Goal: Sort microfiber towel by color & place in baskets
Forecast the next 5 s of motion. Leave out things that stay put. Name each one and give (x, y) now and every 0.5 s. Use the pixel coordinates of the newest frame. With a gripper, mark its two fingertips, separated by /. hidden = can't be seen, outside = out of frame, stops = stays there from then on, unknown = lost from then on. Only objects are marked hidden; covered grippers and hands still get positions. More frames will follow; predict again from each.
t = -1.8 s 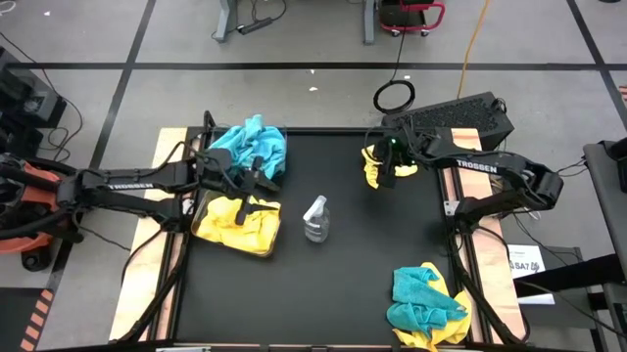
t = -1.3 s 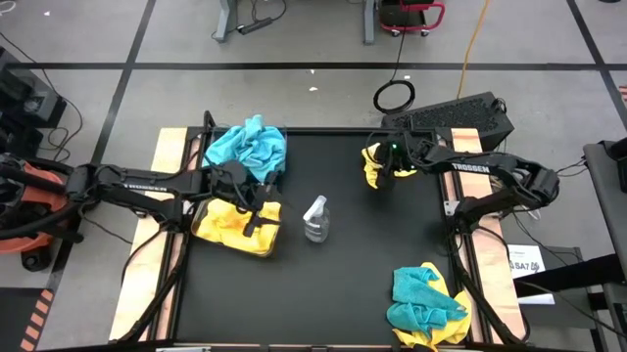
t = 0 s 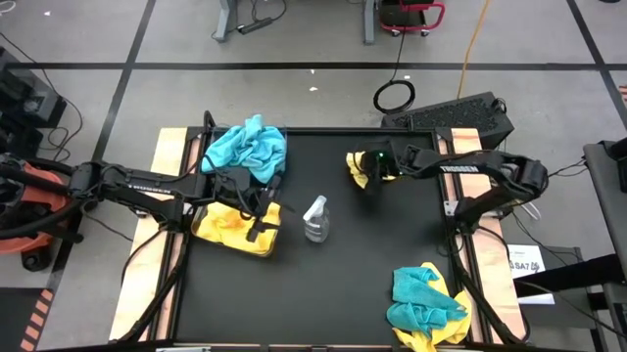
yellow microfiber towel: (367, 167) (343, 165) (318, 163) (309, 168) (299, 173) (295, 171) (278, 173) (249, 188) (242, 205) (244, 212) (243, 215)
left gripper: (281, 228)/(295, 211) (285, 211)/(290, 191) (288, 194)/(286, 170) (290, 190)/(286, 167) (292, 187)/(286, 164) (288, 182)/(285, 171) (269, 183)/(268, 179) (240, 197)/(239, 193) (237, 211)/(238, 207) (247, 218)/(249, 214) (249, 222)/(251, 218)
right gripper: (361, 165)/(362, 170) (344, 164)/(345, 168) (328, 162)/(329, 166) (318, 166)/(319, 170) (308, 170)/(309, 174) (309, 165)/(312, 177) (313, 157)/(315, 177) (316, 150)/(316, 173) (316, 150)/(317, 174) (318, 153)/(319, 175) (322, 156)/(323, 177)

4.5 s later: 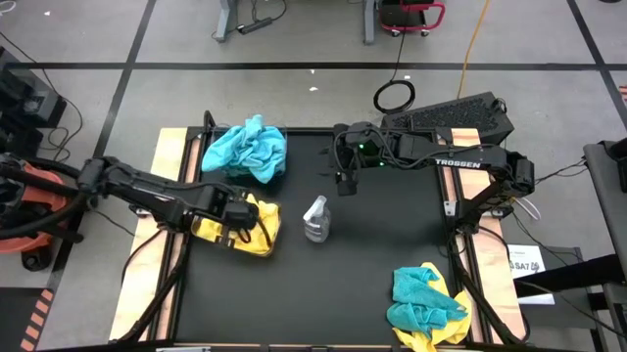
left gripper: (247, 218)/(249, 214) (249, 222)/(251, 218) (248, 223)/(251, 217) (245, 221)/(249, 212) (246, 218)/(252, 205) (251, 224)/(260, 207) (262, 242)/(275, 224) (274, 260)/(291, 242) (275, 277)/(292, 260) (277, 295)/(294, 278) (278, 304)/(295, 289)
right gripper: (318, 153)/(319, 175) (322, 156)/(323, 177) (324, 158)/(325, 179) (325, 159)/(326, 180) (329, 160)/(331, 181) (338, 172)/(342, 194) (357, 203)/(361, 223) (375, 233)/(380, 253) (385, 253)/(391, 271) (394, 273)/(401, 289) (401, 282)/(407, 295)

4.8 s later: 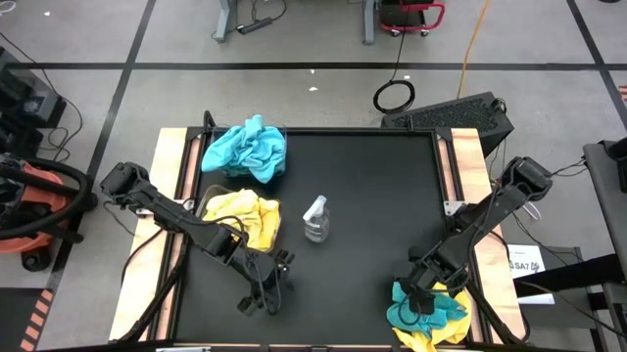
teal microfiber towel: (423, 297) (412, 289) (399, 278) (376, 261) (354, 253) (341, 255) (340, 259) (338, 242) (316, 201) (284, 165) (258, 137)
left gripper: (277, 305)/(295, 289) (279, 303)/(296, 287) (285, 299)/(300, 281) (310, 281)/(315, 260) (324, 268)/(325, 245) (332, 267)/(334, 245) (337, 263)/(339, 250) (326, 246)/(326, 242) (305, 212)/(303, 208) (282, 177)/(281, 173) (265, 149)/(263, 145)
right gripper: (400, 285)/(408, 300) (402, 279)/(406, 288) (401, 271)/(403, 275) (387, 255)/(388, 259) (371, 246)/(372, 250) (355, 246)/(356, 250) (348, 245)/(349, 254) (349, 240)/(352, 259) (354, 241)/(357, 263) (359, 244)/(362, 267) (363, 247)/(366, 272)

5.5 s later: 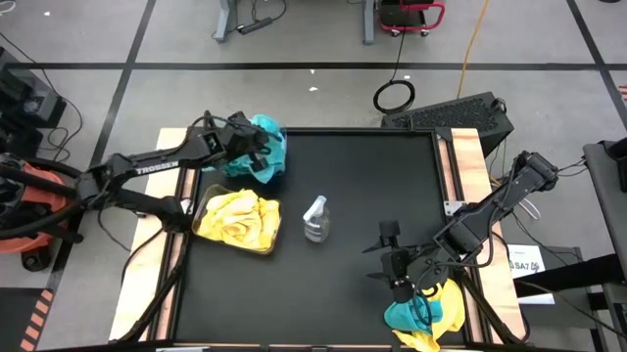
left gripper: (265, 153)/(264, 149) (262, 156)/(261, 152) (261, 160)/(260, 154) (262, 162)/(260, 149) (264, 158)/(262, 142) (263, 182)/(266, 162) (263, 225)/(274, 207) (266, 267)/(286, 252) (272, 285)/(294, 270) (280, 297)/(301, 282) (287, 307)/(307, 291)
right gripper: (362, 252)/(365, 276) (361, 253)/(365, 276) (361, 253)/(365, 277) (362, 255)/(366, 278) (363, 257)/(367, 280) (367, 263)/(372, 286) (378, 277)/(386, 299) (395, 286)/(400, 308) (400, 293)/(404, 314) (403, 301)/(405, 318) (404, 306)/(406, 320)

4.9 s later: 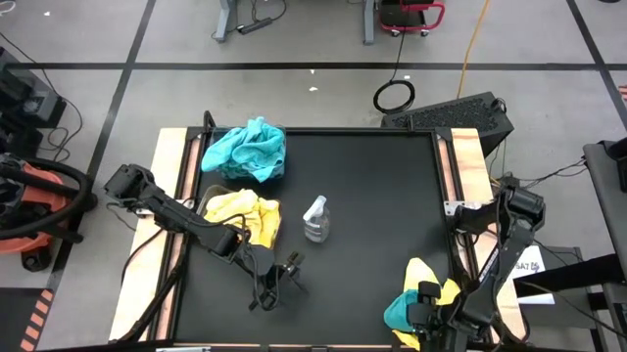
teal microfiber towel: (409, 312) (403, 305) (397, 297) (384, 287) (365, 274) (347, 261) (338, 255) (334, 252) (336, 253) (330, 241) (313, 213)
left gripper: (286, 307)/(307, 291) (288, 306)/(309, 290) (291, 305)/(311, 289) (297, 300)/(314, 282) (306, 292)/(319, 272) (316, 283)/(323, 262) (321, 278)/(325, 255) (324, 272)/(326, 253) (324, 266)/(325, 257) (315, 251)/(314, 247) (295, 222)/(293, 218)
right gripper: (405, 307)/(407, 322) (402, 303)/(403, 314) (399, 299)/(400, 305) (389, 290)/(389, 295) (374, 278)/(374, 283) (359, 266)/(358, 271) (349, 261)/(348, 266) (346, 257)/(344, 265) (347, 253)/(345, 268) (348, 252)/(347, 272) (352, 255)/(351, 276)

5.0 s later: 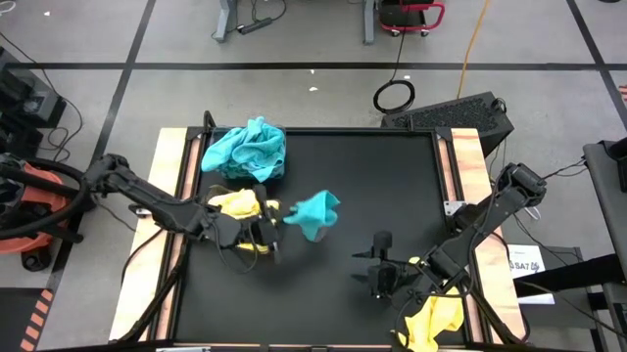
teal microfiber towel: (313, 213) (296, 188) (273, 155) (261, 147) (252, 140) stops
clear spray bottle: (315, 220) (302, 213) stops
left gripper: (295, 222)/(293, 218) (277, 198)/(275, 195) (262, 173)/(259, 170) (258, 161)/(256, 158) (255, 152)/(254, 148) (254, 157)/(252, 152) (253, 160)/(252, 153) (252, 163)/(251, 151) (250, 166)/(250, 150) (247, 169)/(249, 149) (257, 184)/(257, 164)

